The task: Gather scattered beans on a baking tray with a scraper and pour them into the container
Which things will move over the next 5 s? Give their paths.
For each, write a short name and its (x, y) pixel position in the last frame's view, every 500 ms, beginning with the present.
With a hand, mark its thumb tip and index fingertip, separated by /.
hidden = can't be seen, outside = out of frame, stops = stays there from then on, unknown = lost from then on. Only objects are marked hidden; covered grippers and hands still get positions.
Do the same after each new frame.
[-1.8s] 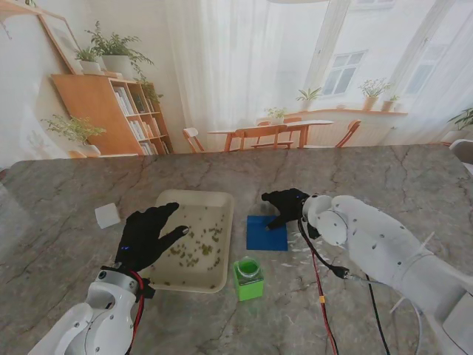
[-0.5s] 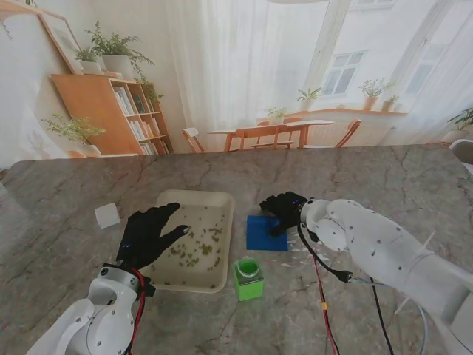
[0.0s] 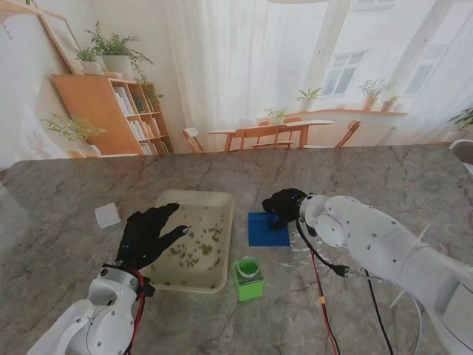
blue scraper: (268, 229) (268, 225) (266, 220) (267, 220) (267, 220) (269, 215) (269, 217) (271, 211) (273, 206) (273, 203) (275, 198)
right hand: (272, 227)/(265, 206) (271, 225)/(265, 203) (270, 219)/(266, 198) (270, 224)/(265, 195) (272, 230)/(262, 196) (274, 224)/(265, 194) (273, 225)/(266, 192) (274, 218)/(267, 190) (275, 211)/(268, 187) (274, 208)/(270, 186) (275, 202)/(272, 180)

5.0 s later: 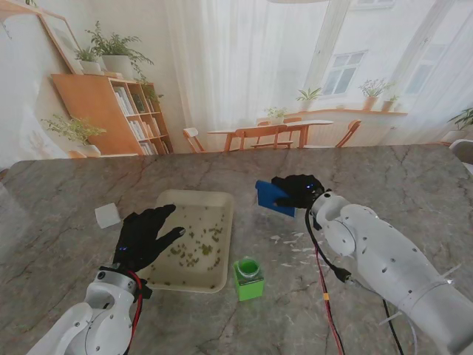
blue scraper: (276, 198) (262, 182) (232, 188) (215, 195) (214, 199) (214, 201) (214, 204) (214, 206) (211, 200) stops
left hand: (183, 231)/(174, 207) (180, 222)/(174, 195) (199, 214)/(193, 179) (212, 210)/(206, 173) (213, 209)/(209, 181) (211, 207)/(209, 185) (208, 210)/(208, 188) (206, 212)/(206, 191) (210, 207)/(207, 177) (211, 207)/(211, 180) (208, 209)/(210, 183)
right hand: (276, 203)/(273, 180) (262, 187)/(259, 166) (235, 194)/(230, 173) (218, 200)/(212, 180) (216, 206)/(209, 184) (215, 208)/(208, 185) (216, 209)/(211, 188) (217, 210)/(214, 190) (212, 207)/(211, 185) (212, 207)/(209, 184) (215, 215)/(221, 187)

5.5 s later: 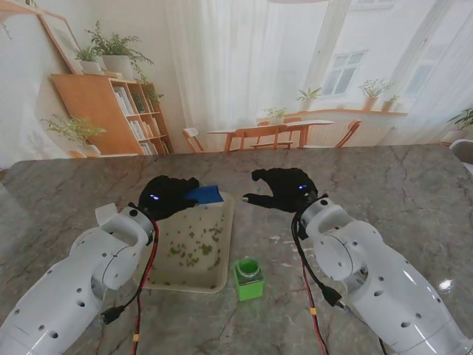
blue scraper: (202, 195) (194, 193) (192, 198) (192, 199) (194, 200) (196, 204) (195, 206) (195, 205) (195, 209) (195, 220) (195, 234)
left hand: (197, 202)/(197, 182) (190, 199)/(197, 177) (188, 202)/(197, 183) (188, 204)/(198, 186) (192, 207)/(203, 188) (196, 207)/(205, 188) (196, 209)/(204, 191) (197, 208)/(204, 190) (197, 213)/(204, 194) (198, 223)/(205, 204) (199, 238)/(205, 219)
right hand: (245, 198)/(253, 176) (257, 200)/(271, 184) (261, 203)/(276, 189) (260, 203)/(274, 191) (259, 206)/(272, 194) (257, 206)/(271, 195) (257, 207)/(271, 196) (257, 208)/(270, 197) (257, 208)/(270, 197) (258, 208)/(271, 197) (255, 209)/(267, 197)

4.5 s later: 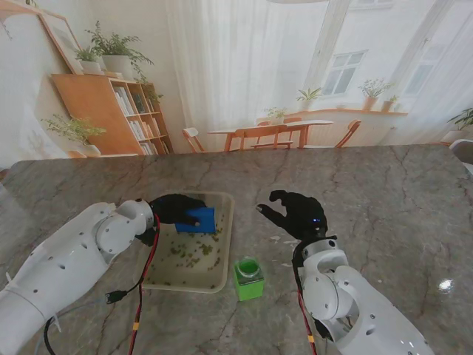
blue scraper: (195, 220) (195, 234) (194, 243) (194, 250) (194, 256) (194, 261) (193, 253) (194, 224) (198, 217) (203, 210) (205, 209)
green beans: (196, 250) (196, 254) (196, 260) (196, 266) (196, 271) (196, 277) stops
left hand: (198, 223)/(205, 204) (199, 238)/(205, 219) (198, 247)/(205, 226) (197, 254)/(204, 233) (198, 260)/(205, 239) (198, 264)/(204, 243) (197, 257)/(203, 235) (197, 229)/(203, 208) (202, 221)/(208, 201) (206, 214)/(212, 195) (208, 214)/(214, 195)
right hand: (258, 208)/(271, 197) (255, 209)/(267, 197) (238, 217)/(246, 200) (236, 220)/(245, 203) (236, 220)/(246, 203) (238, 220)/(248, 203) (241, 219)/(250, 203) (243, 218)/(254, 203) (245, 219)/(256, 204) stops

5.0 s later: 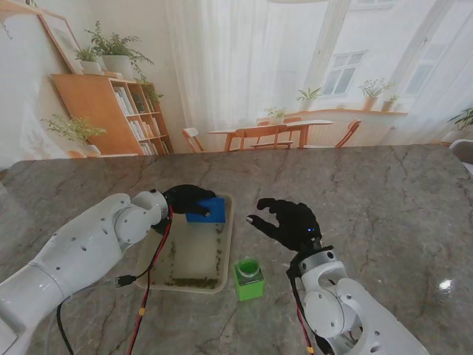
blue scraper: (205, 209) (206, 217) (207, 226) (210, 234) (209, 243) (209, 258) (208, 273) (203, 254) (198, 231) (193, 215) (193, 211)
beige baking tray: (188, 242) (190, 243) (191, 244) (194, 246) (194, 246) (196, 250) (198, 254) stops
green beans: (196, 278) (199, 280) (201, 281) (204, 283) (204, 285) (204, 290) (205, 296) stops
left hand: (208, 214)/(214, 195) (210, 220)/(217, 201) (211, 229)/(219, 211) (214, 239)/(222, 220) (214, 248)/(222, 229) (215, 263)/(221, 240) (216, 278)/(220, 251) (209, 257)/(215, 234) (202, 234)/(208, 214) (195, 218)/(202, 198) (196, 213)/(202, 194)

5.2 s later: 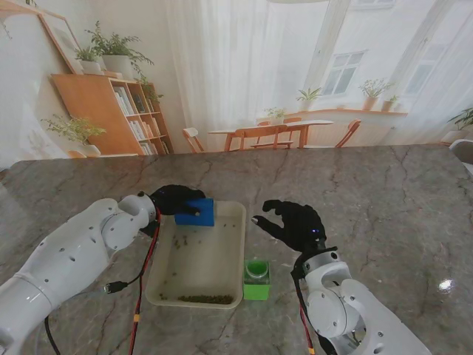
blue scraper: (194, 212) (193, 213) (190, 219) (189, 223) (189, 233) (190, 244) (191, 254) (190, 264) (189, 275) (186, 250) (179, 219)
left hand: (198, 214)/(204, 195) (197, 215)/(202, 197) (193, 221)/(200, 202) (194, 226)/(199, 206) (194, 235)/(198, 214) (196, 246)/(199, 223) (197, 257)/(200, 232) (196, 267)/(199, 241) (194, 277)/(197, 250) (190, 254)/(193, 229) (183, 222)/(184, 199)

